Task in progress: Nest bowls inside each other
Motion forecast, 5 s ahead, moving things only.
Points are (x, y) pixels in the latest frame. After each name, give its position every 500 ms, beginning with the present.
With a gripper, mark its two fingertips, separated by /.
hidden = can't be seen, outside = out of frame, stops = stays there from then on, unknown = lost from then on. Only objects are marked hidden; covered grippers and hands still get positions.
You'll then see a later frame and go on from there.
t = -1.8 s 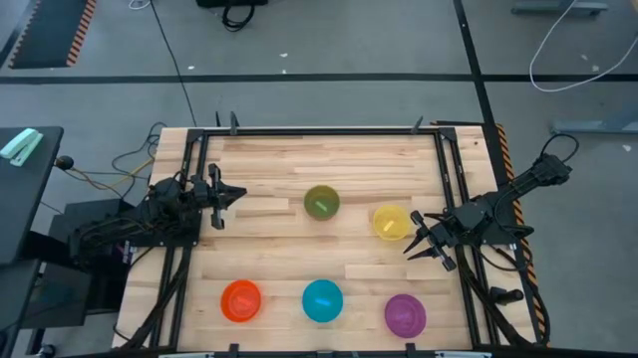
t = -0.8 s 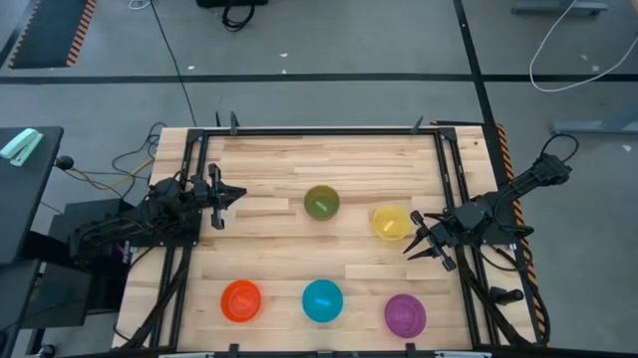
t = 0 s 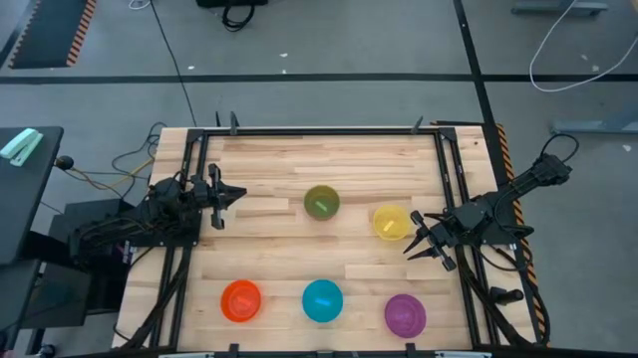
robot's right gripper: (408, 260)/(404, 254) (408, 260)/(404, 254) (408, 260)/(404, 254) (408, 260)/(404, 254) (408, 260)/(404, 254) (408, 260)/(404, 254) (408, 260)/(404, 254) (408, 260)/(404, 254) (403, 252)/(400, 246) (397, 207)/(398, 202) (403, 210)/(406, 205)

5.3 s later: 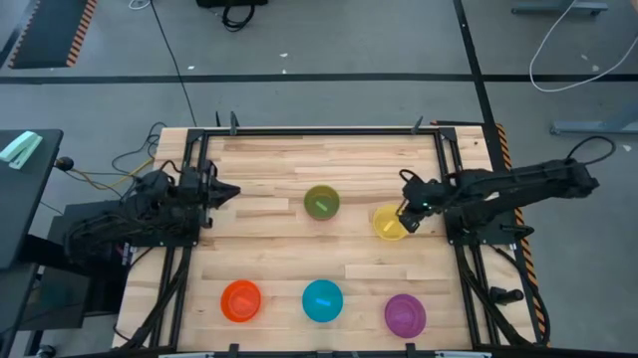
yellow bowl: (391, 223) (391, 223) (391, 223) (390, 222) (388, 220) (383, 216) (362, 203) (340, 191) (328, 191) (324, 198) (322, 200)
robot's right gripper: (403, 213)/(406, 209) (404, 215)/(407, 211) (401, 212)/(405, 208) (397, 212)/(401, 208) (395, 215)/(398, 211) (393, 208)/(393, 208) (372, 193)/(372, 193) (347, 174)/(347, 174) (333, 180)/(333, 180) (329, 185)/(329, 185) (327, 187)/(327, 187)

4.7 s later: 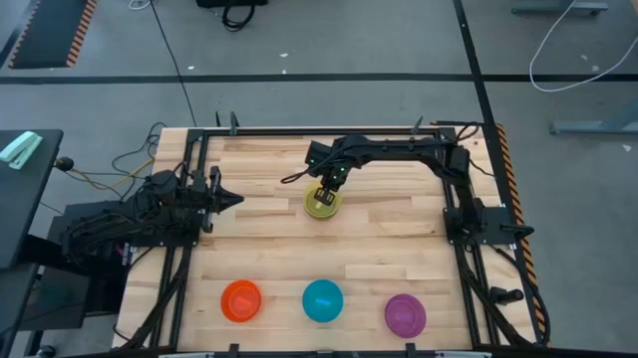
robot's right gripper: (327, 188)/(327, 188) (327, 188)/(327, 188) (327, 188)/(327, 188) (327, 190)/(328, 187) (327, 187)/(329, 183) (332, 184)/(335, 180) (344, 220)/(345, 215) (353, 262)/(354, 257) (370, 294)/(373, 289) (393, 318)/(396, 313) (412, 322)/(416, 318)

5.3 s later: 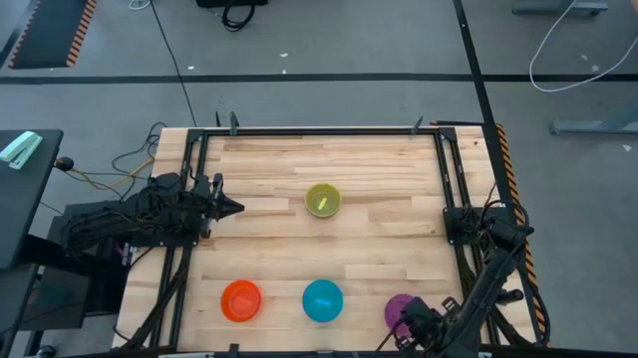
robot's right gripper: (420, 324)/(425, 321) (421, 327)/(425, 324) (427, 328)/(430, 326) (425, 323)/(429, 321) (418, 312)/(421, 310) (415, 310)/(418, 308) (413, 312)/(416, 310) (412, 310)/(415, 308) stops

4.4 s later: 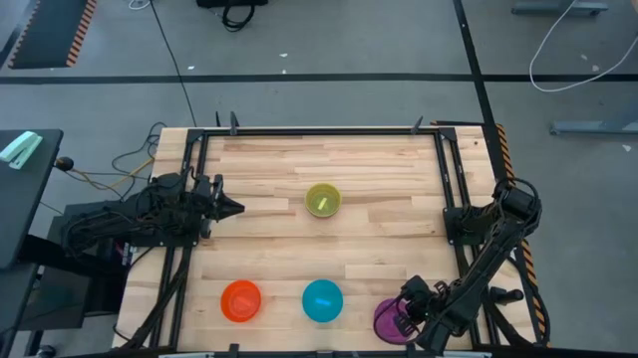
purple bowl: (395, 321) (395, 320) (395, 319) (385, 308) (362, 276) (336, 228) (326, 193) (325, 183) (323, 191) stops
robot's right gripper: (409, 309)/(412, 306) (408, 308)/(411, 306) (405, 308)/(408, 307) (397, 298)/(397, 298) (373, 263)/(373, 263) (345, 211)/(345, 211) (339, 180)/(339, 180) (335, 174)/(335, 174) (332, 184)/(332, 184) stops

